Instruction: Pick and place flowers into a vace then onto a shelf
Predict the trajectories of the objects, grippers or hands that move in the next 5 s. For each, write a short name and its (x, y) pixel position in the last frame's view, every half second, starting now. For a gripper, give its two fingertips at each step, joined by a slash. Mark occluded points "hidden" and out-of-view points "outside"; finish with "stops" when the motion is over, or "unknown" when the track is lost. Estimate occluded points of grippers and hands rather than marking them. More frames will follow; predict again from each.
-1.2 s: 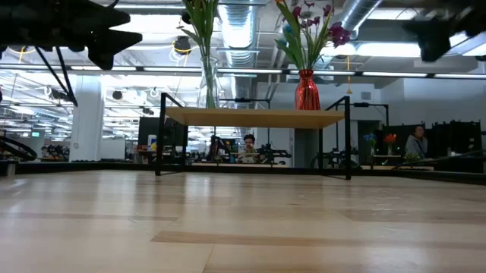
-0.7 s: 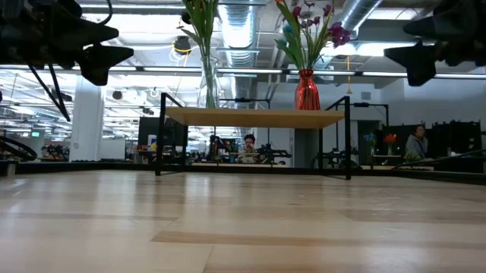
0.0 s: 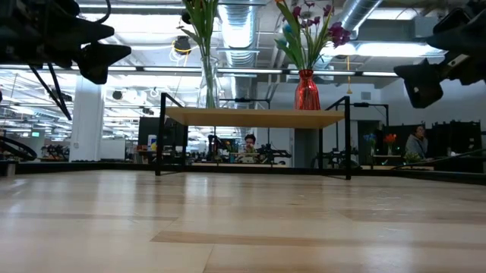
robot's left gripper: (130, 48)/(115, 32) (128, 68)/(112, 54) (122, 89)/(106, 79) stops

